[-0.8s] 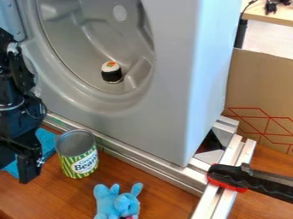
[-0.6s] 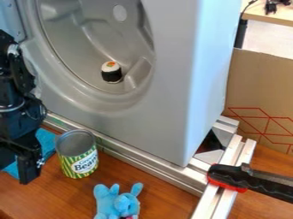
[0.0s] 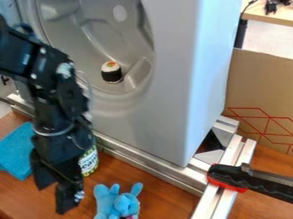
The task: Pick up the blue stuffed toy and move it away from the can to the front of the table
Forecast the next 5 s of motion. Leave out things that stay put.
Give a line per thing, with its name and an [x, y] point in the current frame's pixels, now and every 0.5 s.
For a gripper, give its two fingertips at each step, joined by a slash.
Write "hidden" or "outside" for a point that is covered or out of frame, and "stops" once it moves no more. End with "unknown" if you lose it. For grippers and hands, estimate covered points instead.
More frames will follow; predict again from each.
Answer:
blue stuffed toy: [116, 207] [116, 207] [116, 207] [116, 206] [115, 204] [117, 198] hidden hidden hidden hidden hidden
black robot gripper: [43, 187]/[62, 212] [85, 187]/[103, 215] [101, 189]/[119, 217] [105, 190]/[121, 217] [108, 198]/[115, 209] [108, 192]/[113, 198] outside outside outside outside [15, 153]/[43, 171]

